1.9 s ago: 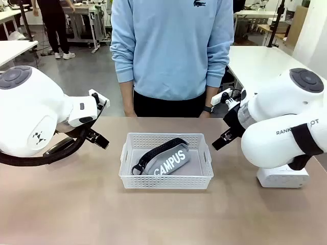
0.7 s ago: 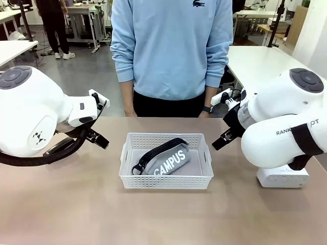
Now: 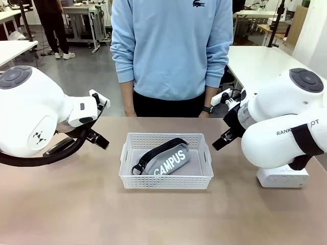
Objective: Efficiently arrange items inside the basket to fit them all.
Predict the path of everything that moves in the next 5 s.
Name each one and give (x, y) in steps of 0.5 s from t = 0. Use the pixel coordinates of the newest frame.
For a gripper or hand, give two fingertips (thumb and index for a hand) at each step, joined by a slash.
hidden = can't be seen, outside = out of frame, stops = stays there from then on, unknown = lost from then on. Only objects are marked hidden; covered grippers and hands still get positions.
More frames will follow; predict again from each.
gray CAMPUS pencil case: (165, 158) (165, 158) (165, 158) (165, 158) (174, 144) (187, 156) (190, 159) stops
hand on the left: (137, 123)/(133, 131) (141, 119)/(137, 126) (145, 115)/(140, 122) (159, 136)/(137, 150) (169, 132)/(156, 145) (192, 151)/(185, 165) (196, 155)/(191, 171) (157, 110)/(154, 117) (137, 111)/(134, 117) (125, 122)/(121, 130) (124, 122)/(120, 130)
hand on the right: (197, 123)/(200, 131) (193, 120)/(198, 126) (189, 117)/(195, 122) (175, 127)/(182, 140) (173, 116)/(180, 127) (185, 130)/(191, 139) (188, 135)/(194, 143) (189, 111)/(191, 114) (189, 114)/(192, 119) (189, 123)/(193, 130) (190, 123)/(194, 131)
robot's left gripper: (105, 146)/(88, 134) (106, 155)/(93, 141) (54, 118)/(46, 102) outside outside stops
robot's right gripper: (232, 135)/(215, 147) (243, 136)/(225, 148) (302, 106)/(287, 115) outside outside outside outside outside outside outside (313, 148)/outside

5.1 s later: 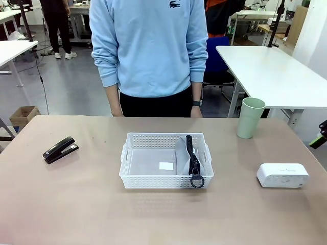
white rectangular speaker: (283, 176) (283, 176) (283, 176) (283, 176) (283, 176) (283, 176) (282, 175) (282, 174) (290, 165) (300, 154) (306, 149)
hand on the left: (125, 122)/(121, 130) (132, 122)/(127, 130) (140, 122)/(135, 130) (140, 122)/(135, 130) (141, 122)/(137, 130) stops
hand on the right: (190, 123)/(194, 131) (191, 123)/(195, 131) (196, 123)/(200, 131) stops
robot's right gripper: (313, 148)/outside (314, 144)/outside (297, 144)/(310, 166) (283, 157)/(294, 177) (278, 164)/(288, 184) (275, 170)/(285, 189) (276, 180)/(278, 183) (277, 178)/(279, 183) (277, 173)/(283, 183) (298, 150)/(302, 162) (299, 148)/(305, 162)

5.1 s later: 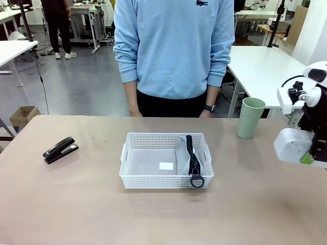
white rectangular speaker: (307, 148) (271, 135) (225, 138) (178, 144) (158, 146) (158, 147) (158, 154) (157, 161) stops
robot's right gripper: (299, 148)/(304, 162) (263, 134)/(267, 148) (187, 137)/(185, 147) (159, 148)/(152, 158) (160, 147)/(153, 157) (158, 144)/(153, 154) (159, 160)/(154, 169) (159, 162)/(153, 171) (160, 161)/(152, 171) (162, 155)/(150, 170) (163, 146)/(151, 160)

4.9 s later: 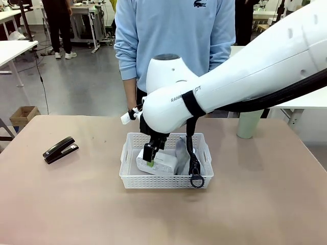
white rectangular speaker: (157, 163) (157, 163) (157, 163) (157, 163) (153, 169) (154, 172) stops
hand on the left: (143, 120)/(138, 128) (142, 118)/(137, 126) (147, 110)/(144, 118) (149, 146)/(143, 157) (142, 158)/(142, 171) (142, 159)/(141, 172) (131, 128)/(127, 138) (126, 120)/(122, 128) (127, 122)/(122, 130) (128, 121)/(124, 129) (132, 121)/(127, 129)
hand on the right: (195, 122)/(199, 130) (193, 121)/(197, 129) (169, 110)/(171, 120) (167, 152)/(162, 164) (167, 158)/(164, 171) (168, 158)/(166, 171) (186, 130)/(188, 139) (191, 121)/(195, 129) (190, 123)/(194, 130) (191, 123)/(195, 130) (194, 123)/(197, 131)
robot's left gripper: outside outside outside outside outside outside outside outside outside (19, 123)/(17, 104) (22, 125)/(18, 106)
robot's right gripper: (162, 150)/(150, 165) (188, 120)/(176, 130) (252, 122)/(254, 114) (311, 134)/(317, 109) (315, 138)/(321, 114) stops

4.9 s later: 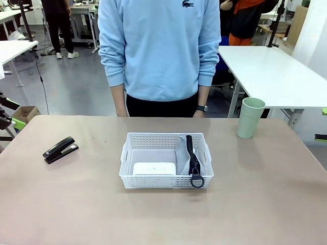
black stapler: (61, 150) (61, 150) (61, 150) (61, 150) (61, 150) (61, 150) (61, 150) (61, 150) (60, 150) (59, 149) (52, 147)
hand on the left: (129, 121)/(125, 129) (142, 122)/(137, 130) (145, 121)/(141, 129) (146, 120)/(142, 128) stops
hand on the right: (192, 123)/(196, 131) (201, 122)/(204, 130) (201, 121)/(205, 129) stops
robot's left gripper: (22, 125)/(18, 107) (32, 138)/(22, 125) (57, 145)/(44, 136) (59, 144)/(46, 136) (58, 150)/(49, 138) (55, 153)/(49, 138) (60, 156)/(56, 142) (62, 158)/(57, 145) (62, 154)/(60, 149) (62, 152)/(61, 149) (58, 153)/(56, 148)

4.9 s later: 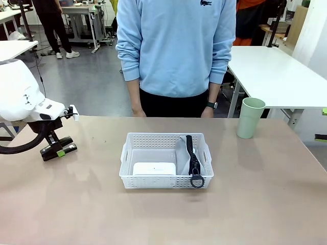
black stapler: (58, 149) (26, 140) (5, 134) (15, 129) (74, 126) (137, 129) (151, 132) (153, 131) (153, 137) (154, 151) (158, 154)
robot's left gripper: (61, 154)/(58, 148) (29, 154)/(29, 148) (10, 142)/(9, 136) (13, 143)/(12, 137) (78, 132)/(79, 122) (147, 137)/(149, 129) (155, 138)/(156, 131) (157, 138)/(158, 131) (152, 140)/(153, 133) (155, 158)/(156, 151) (159, 159)/(159, 153)

